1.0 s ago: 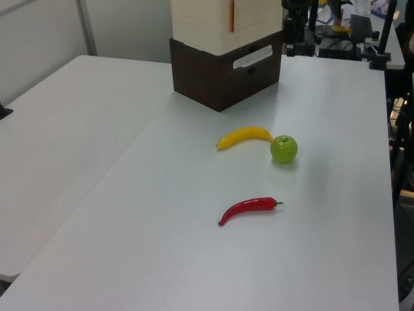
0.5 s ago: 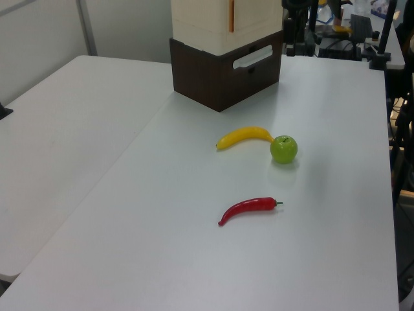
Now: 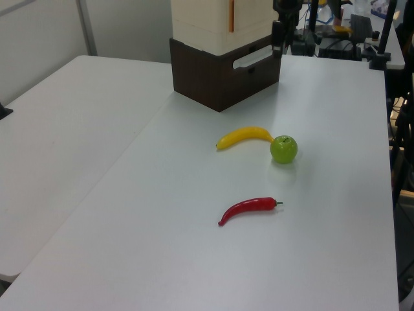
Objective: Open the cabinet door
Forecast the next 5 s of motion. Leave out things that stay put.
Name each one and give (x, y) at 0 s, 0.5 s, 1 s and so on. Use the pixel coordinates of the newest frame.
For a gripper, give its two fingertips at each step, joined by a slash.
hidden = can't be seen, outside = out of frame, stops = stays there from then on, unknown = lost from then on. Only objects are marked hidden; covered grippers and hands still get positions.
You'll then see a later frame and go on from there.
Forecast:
cream cabinet door with orange handle: (253, 13) (253, 13) (253, 13) (253, 13) (253, 13) (253, 13) (253, 13) (253, 13) (258, 14) (259, 15) (261, 15)
gripper: (289, 46)/(278, 59) (277, 28)/(260, 38) (262, 21)/(243, 27) (251, 18)/(233, 24) (244, 20)/(229, 26) (239, 22)/(231, 26) (235, 24)/(232, 26) (235, 24)/(233, 25) (245, 25)/(242, 27) (258, 16)/(244, 22) outside

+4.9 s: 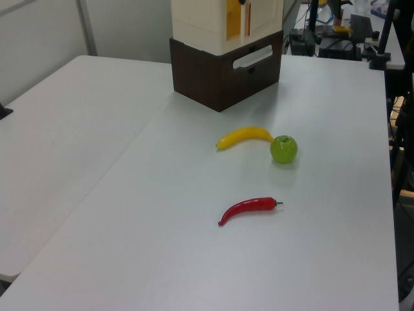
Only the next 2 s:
cream cabinet door with orange handle: (261, 15) (262, 16) (265, 16) (276, 17) (290, 16)
gripper: outside/(242, 3) outside outside outside (277, 0)/(261, 11)

